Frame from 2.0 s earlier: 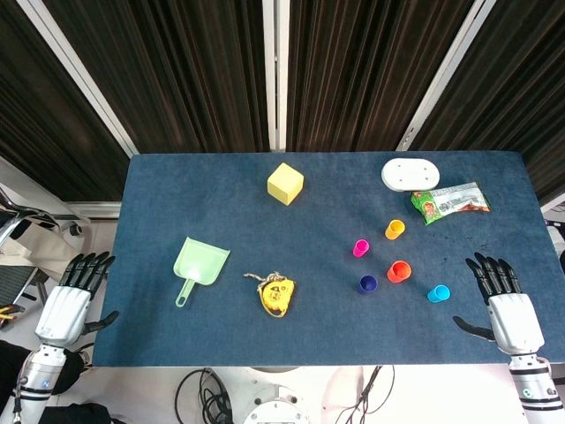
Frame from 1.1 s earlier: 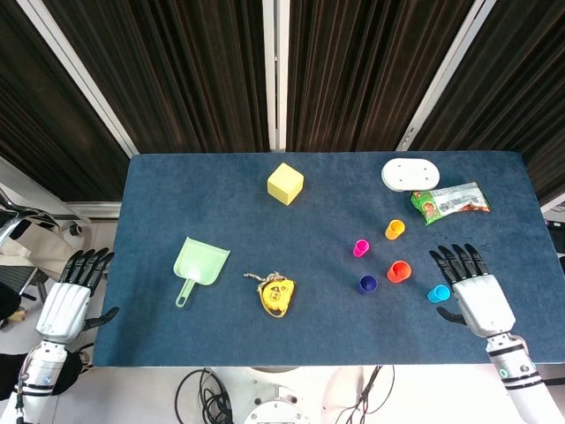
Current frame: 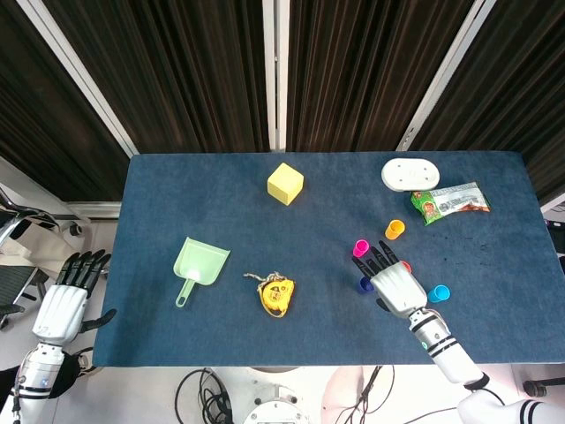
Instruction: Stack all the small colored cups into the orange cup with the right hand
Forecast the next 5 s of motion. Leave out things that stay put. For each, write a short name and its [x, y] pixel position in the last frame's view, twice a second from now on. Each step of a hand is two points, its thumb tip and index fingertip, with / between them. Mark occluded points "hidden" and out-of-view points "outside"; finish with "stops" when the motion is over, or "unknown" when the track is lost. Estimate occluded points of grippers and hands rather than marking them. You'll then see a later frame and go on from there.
dark blue cup: [367, 284] [367, 284] [367, 284] [374, 281] [390, 271] [401, 269] stops
right robot hand: [377, 299]/[352, 257] [373, 297]/[356, 266] [370, 296]/[358, 271] [373, 290]/[364, 268] [387, 279]/[383, 257] [399, 278]/[397, 254] [401, 279]/[397, 253] [407, 271]/[402, 241] [417, 252]/[415, 220] [404, 237]/[402, 203] [395, 237]/[392, 208]

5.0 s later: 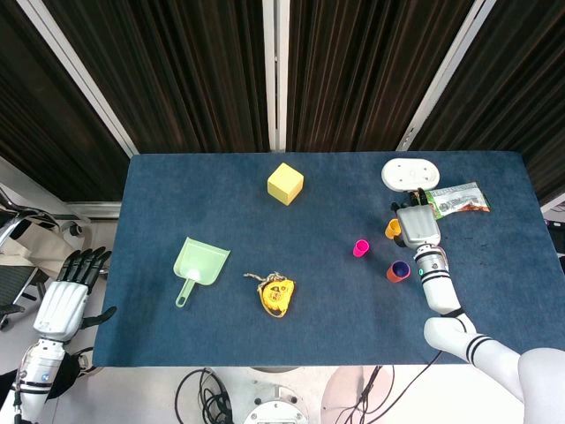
yellow cup: [395, 229] [394, 226] [403, 237] [408, 262] [404, 268] [400, 269] stops
light blue cup: hidden hidden [439, 293] [439, 293] [439, 293] [439, 293] [439, 293] [439, 293] [439, 293] [438, 293] [432, 277]
right robot hand: [395, 237]/[392, 208] [392, 234]/[392, 212] [403, 246]/[402, 223] [409, 272]/[406, 247] [408, 278]/[401, 251] [421, 284]/[411, 246] [453, 313]/[446, 272] [440, 309]/[436, 277] [433, 306]/[432, 281] [431, 300]/[433, 281] [425, 283]/[427, 265]

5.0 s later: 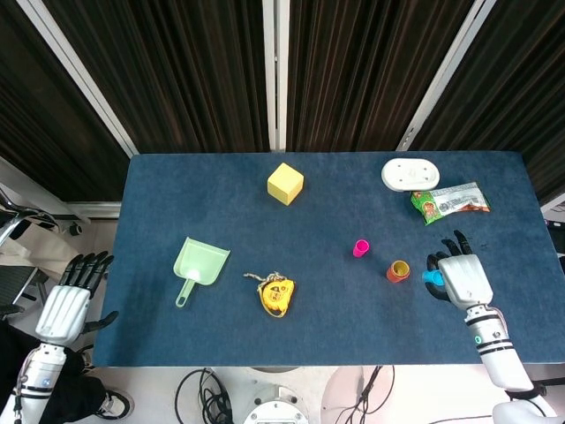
light blue cup: [433, 277] [411, 265] [405, 268] [400, 269] hidden hidden hidden hidden [400, 269] stops
pink cup: [361, 248] [361, 248] [361, 248] [361, 248] [361, 248] [361, 248] [360, 249] [361, 248] [382, 245] [397, 253] [403, 261]
right robot hand: [426, 284]/[429, 266] [404, 271]/[405, 253] [399, 276]/[398, 256] [394, 273]/[383, 231] [374, 261]/[364, 225] [366, 259]/[360, 231] [361, 258]/[357, 236] [359, 255]/[357, 237] [379, 253]/[379, 235] [396, 262]/[394, 242] [402, 270]/[400, 250]

